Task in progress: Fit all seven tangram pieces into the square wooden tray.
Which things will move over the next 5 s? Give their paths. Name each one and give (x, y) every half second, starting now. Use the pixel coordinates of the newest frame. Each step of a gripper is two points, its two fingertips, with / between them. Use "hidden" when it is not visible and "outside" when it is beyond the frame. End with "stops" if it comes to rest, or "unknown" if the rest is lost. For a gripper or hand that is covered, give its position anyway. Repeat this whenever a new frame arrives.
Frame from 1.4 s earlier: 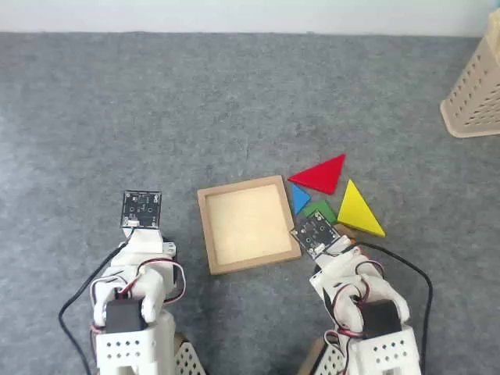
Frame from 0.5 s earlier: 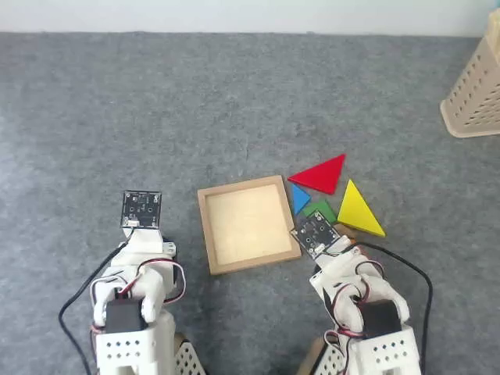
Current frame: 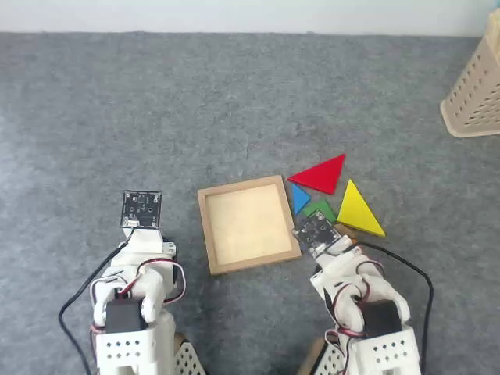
yellow large triangle: (359, 212) (359, 212) (359, 212) (359, 212) (359, 212) (359, 212) (359, 209) (363, 198) (316, 188) (262, 191) (253, 209)
tan small triangle: (338, 230) (338, 230) (338, 230) (338, 230) (331, 230) (327, 230) stops
right gripper: (329, 264)/(335, 259) (338, 243)/(348, 236) (347, 222)/(361, 214) (349, 207)/(370, 195) (339, 213)/(369, 196) (334, 217)/(369, 196) (342, 214)/(373, 197) (351, 200)/(379, 189) (304, 193)/(332, 180) (252, 199)/(277, 184) (242, 216)/(268, 200)

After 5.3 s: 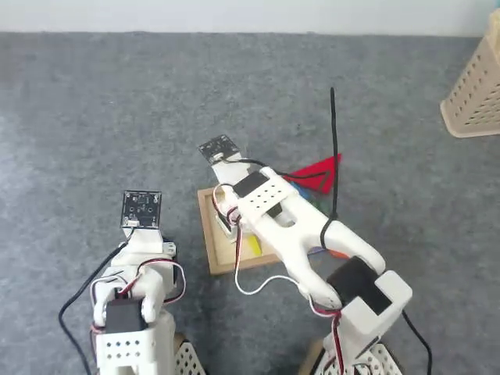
yellow large triangle: (247, 220) (244, 221) (241, 222) (235, 225) (228, 227) (220, 229) (219, 229) (218, 229) (218, 229) (233, 221) (252, 209)
red large triangle: (319, 174) (319, 174) (319, 174) (319, 174) (319, 174) (319, 174) (319, 174) (319, 174) (319, 174) (325, 173) (345, 173)
square wooden tray: (248, 225) (248, 225) (248, 225) (247, 225) (246, 226) (244, 226) (244, 227) (244, 227) (244, 227) (257, 218) (277, 209)
blue small triangle: (298, 197) (298, 197) (298, 197) (298, 197) (298, 197) (298, 197) (298, 197) (298, 197) (298, 197) (303, 192) (321, 184)
green square: (315, 214) (315, 214) (315, 214) (315, 214) (315, 214) (315, 214) (315, 214) (315, 214) (315, 214) (316, 213) (333, 211)
purple medium triangle: (313, 241) (313, 241) (313, 241) (313, 241) (313, 241) (313, 241) (313, 241) (313, 241) (313, 241) (322, 241) (339, 241)
tan small triangle: (326, 230) (326, 230) (326, 230) (326, 230) (326, 230) (326, 230) (326, 230) (326, 230) (326, 230) (330, 229) (344, 229)
right gripper: (236, 227)/(262, 210) (234, 229)/(259, 212) (232, 231)/(257, 213) (234, 233)/(257, 216) (237, 235)/(258, 219) (240, 237)/(258, 223) (251, 228)/(268, 216) (264, 216)/(279, 207) (277, 205)/(291, 198) (291, 196)/(305, 191) (312, 188)/(325, 186)

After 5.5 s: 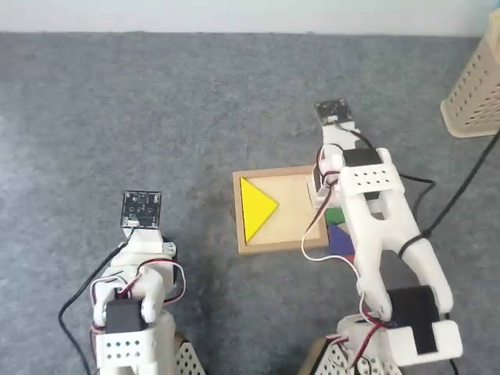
red large triangle: (349, 173) (349, 173) (349, 173) (350, 173) (354, 172) (363, 171) (373, 176) (374, 177) (376, 176) (378, 178) (373, 189)
right gripper: (322, 185)/(336, 182) (330, 214)/(345, 206) (336, 206)/(354, 199) (346, 176)/(368, 177) (345, 171)/(369, 181) (348, 168)/(374, 186) (358, 179)/(380, 174) (363, 189)/(382, 167) (370, 194)/(386, 168) (370, 192)/(389, 168) (357, 188)/(382, 172)

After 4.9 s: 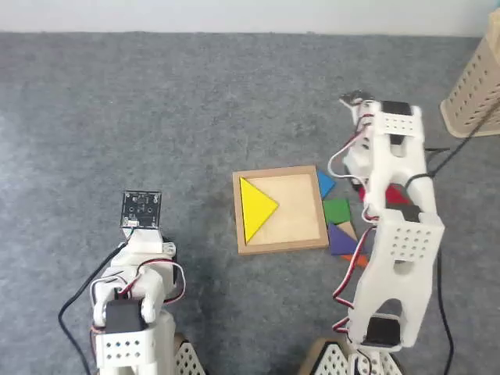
red large triangle: (376, 188) (361, 190) (365, 194) (367, 190) (367, 190) (369, 191) (372, 194) stops
right gripper: (360, 190)/(384, 173) (345, 180)/(373, 168) (353, 209)/(375, 186) (360, 205)/(380, 183) (361, 207)/(378, 183) (360, 202)/(379, 182) (360, 184)/(385, 176) (367, 173)/(393, 171) (367, 183)/(394, 175) (356, 208)/(381, 186) (353, 210)/(379, 188)

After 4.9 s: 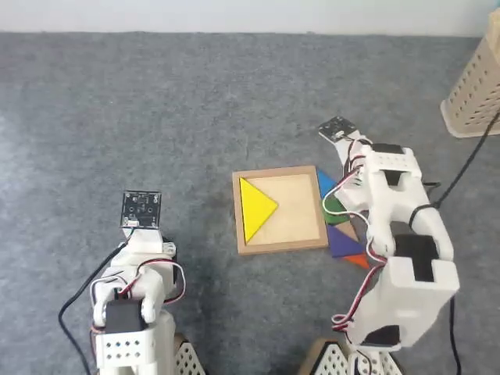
red large triangle: (373, 196) (374, 197) (375, 201) (370, 206) (370, 205) (370, 204) (369, 200) (367, 193) (365, 187) stops
right gripper: (353, 211)/(379, 188) (353, 209)/(379, 187) (355, 205)/(380, 187) (362, 191)/(386, 177) (359, 199)/(384, 185) (356, 206)/(382, 193) (358, 208)/(382, 193) (365, 202)/(382, 180) (370, 198)/(382, 170) (367, 203)/(376, 174) (363, 207)/(371, 176)

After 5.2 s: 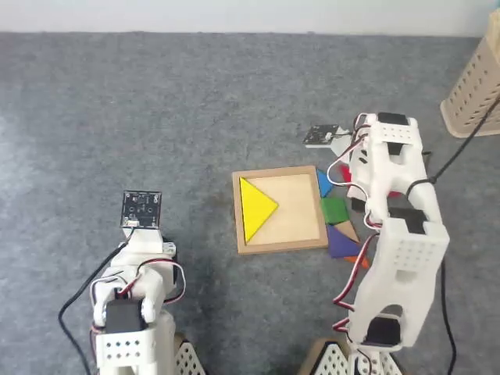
red large triangle: (366, 186) (368, 183) (360, 178) (360, 175) (359, 173) (359, 173) (359, 173) (359, 173) (359, 173) (361, 174) (362, 176)
right gripper: (360, 209)/(369, 177) (362, 200)/(373, 172) (359, 194)/(376, 172) (368, 194)/(388, 174) (371, 196)/(391, 173) (352, 196)/(372, 169) (345, 195)/(368, 167) (343, 192)/(367, 167) (342, 187)/(367, 166) (348, 188)/(366, 166) (350, 190)/(366, 167)

